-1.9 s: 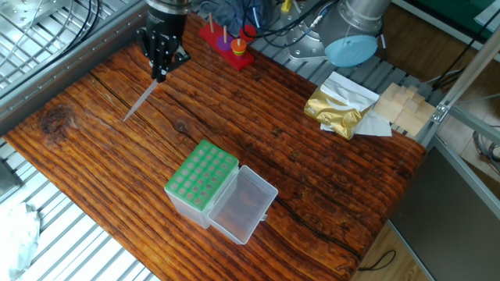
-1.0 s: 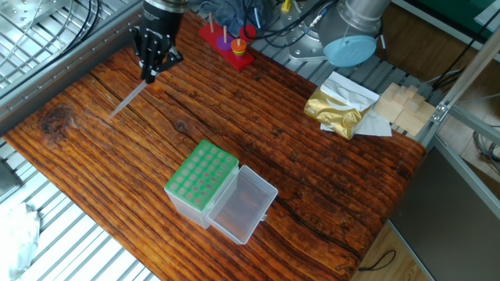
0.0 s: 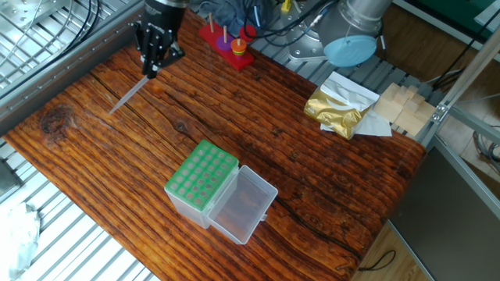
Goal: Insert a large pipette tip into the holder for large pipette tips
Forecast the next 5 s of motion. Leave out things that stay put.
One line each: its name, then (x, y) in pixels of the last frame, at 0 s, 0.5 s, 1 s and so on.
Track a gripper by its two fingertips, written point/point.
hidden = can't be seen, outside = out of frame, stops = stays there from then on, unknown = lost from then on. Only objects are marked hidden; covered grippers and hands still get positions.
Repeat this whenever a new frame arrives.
large translucent pipette tip: (135, 88) (143, 83) (143, 82) (147, 81) (151, 87) (154, 89) (159, 94) (165, 100) (174, 103) (186, 106) (196, 108)
gripper: (150, 76)/(149, 76) (158, 71)/(158, 70) (157, 68)/(157, 68) (157, 65)/(157, 65) (160, 70)/(160, 70) (163, 73)/(163, 72) (167, 74)/(166, 74) (173, 82)/(172, 82) (182, 83)/(182, 82) (194, 86)/(193, 86) (203, 90)/(202, 90)

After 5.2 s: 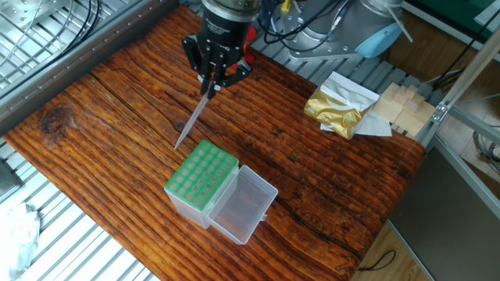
large translucent pipette tip: (199, 109) (200, 110) (199, 111) (194, 113) (190, 116) (187, 121) (179, 130) (172, 133) (168, 126) (170, 117) (175, 106)
gripper: (207, 92)/(207, 92) (210, 94)/(209, 94) (207, 95)/(207, 95) (201, 98)/(201, 97) (201, 99)/(200, 99) (198, 103)/(198, 103) (189, 108)/(188, 108) (183, 114)/(183, 113) (179, 100)/(178, 100) (176, 99)/(176, 99) (176, 83)/(175, 83)

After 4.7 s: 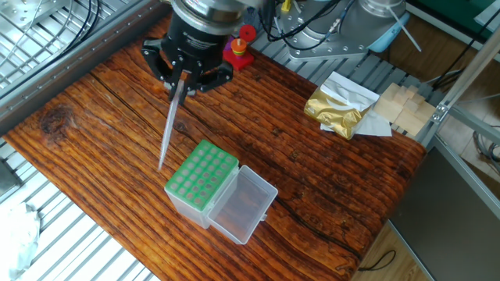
large translucent pipette tip: (173, 114) (176, 101) (172, 88) (167, 75) (162, 75) (160, 82) (157, 91) (160, 105) (170, 105) (175, 104) (174, 98)
gripper: (176, 96)/(175, 95) (180, 78)/(179, 78) (188, 59)/(187, 59) (175, 49)/(174, 49) (157, 48)/(157, 48) (167, 60)/(167, 60) (158, 67)/(157, 67) (160, 81)/(160, 81) (170, 82)/(170, 82) (174, 81)/(174, 81) (174, 73)/(173, 73)

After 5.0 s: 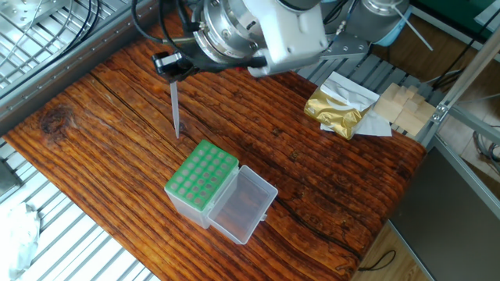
large translucent pipette tip: (174, 98) (173, 98) (171, 99) (176, 106) (186, 121) (188, 132) (188, 138) (187, 140) (187, 142) (184, 147) (183, 151)
gripper: (174, 73)/(173, 73) (174, 80)/(174, 80) (167, 81)/(166, 81) (177, 82)/(177, 83) (185, 95)/(184, 95) (190, 109)/(189, 109) (190, 118)/(190, 118) (190, 122)/(189, 122) (189, 124)/(189, 124) (185, 128)/(185, 128) (183, 133)/(182, 133)

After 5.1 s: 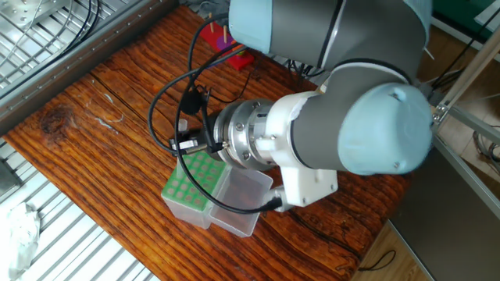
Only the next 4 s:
large translucent pipette tip: (183, 151) (182, 154) (181, 182) stops
gripper: (183, 134)/(182, 134) (186, 136)/(185, 137) (187, 132)/(166, 138) (184, 137)/(161, 145) (192, 150)/(187, 151) (230, 173)/(229, 172) (228, 204)/(227, 203) (235, 214)/(234, 214) (238, 214)/(237, 213)

